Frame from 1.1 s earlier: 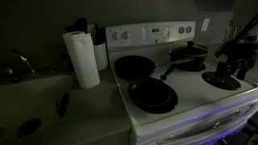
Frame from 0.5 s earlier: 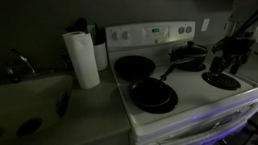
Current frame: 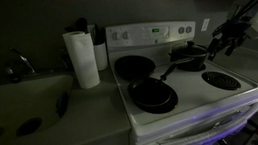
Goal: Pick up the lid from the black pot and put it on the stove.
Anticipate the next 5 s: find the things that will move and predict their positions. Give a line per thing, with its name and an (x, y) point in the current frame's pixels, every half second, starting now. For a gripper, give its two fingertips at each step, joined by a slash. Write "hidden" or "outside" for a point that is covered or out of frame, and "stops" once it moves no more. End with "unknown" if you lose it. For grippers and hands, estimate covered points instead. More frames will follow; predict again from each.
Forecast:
gripper: (226, 55)/(211, 60) (225, 46)/(212, 48) (225, 44)/(212, 46) (219, 37)/(208, 40) (210, 40)/(201, 43) (207, 40)/(196, 44) (207, 43)/(196, 45) (203, 43)/(193, 43) (198, 43)/(188, 44) (193, 45)/(185, 46) (190, 45)/(186, 46)

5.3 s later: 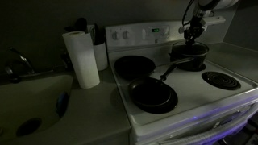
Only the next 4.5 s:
glass pot lid with black knob: (190, 48) (195, 45) (199, 45) (201, 51) (208, 62) (208, 72) (205, 81) (202, 85) (198, 86) (195, 87)
gripper: (191, 44)/(187, 45) (195, 39)/(190, 40) (200, 38)/(195, 39) (200, 43)/(196, 44) (208, 53)/(203, 54) (209, 66)/(204, 67) (206, 74)/(201, 75) (200, 79)/(194, 80) (195, 81)/(190, 81) (195, 80)/(188, 81)

